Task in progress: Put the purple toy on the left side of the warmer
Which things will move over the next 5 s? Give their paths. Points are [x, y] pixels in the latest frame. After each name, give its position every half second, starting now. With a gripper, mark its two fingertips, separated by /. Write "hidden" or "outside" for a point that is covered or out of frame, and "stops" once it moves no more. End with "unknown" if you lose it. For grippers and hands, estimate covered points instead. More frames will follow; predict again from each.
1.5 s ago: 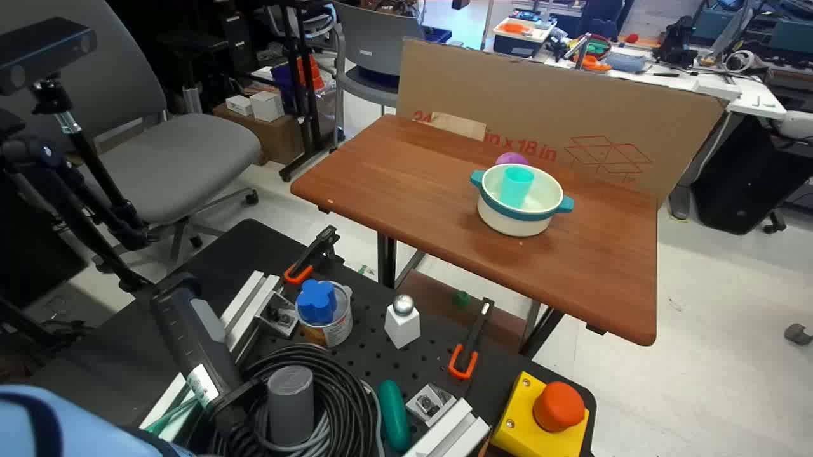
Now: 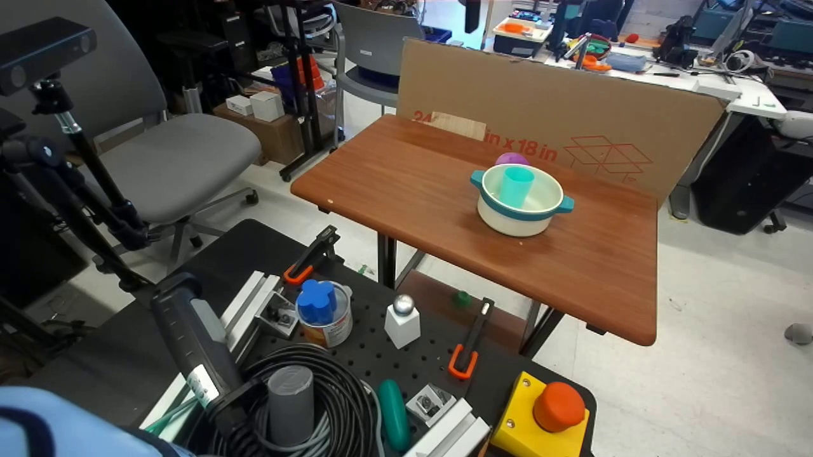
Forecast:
purple toy: [512, 166] [512, 166] [512, 166] [512, 166] [512, 166] [512, 165] [506, 139] [483, 110] [453, 133] [423, 155] [405, 169]
gripper: [553, 45]/[476, 33] [575, 75]/[510, 65] [569, 107]/[514, 97] [550, 138]/[501, 129] [542, 161]/[495, 152] [527, 171]/[496, 166] [523, 148]/[514, 147] [480, 97]/[471, 96] [423, 150]/[415, 149] [414, 164]/[401, 162] [424, 170]/[384, 166]

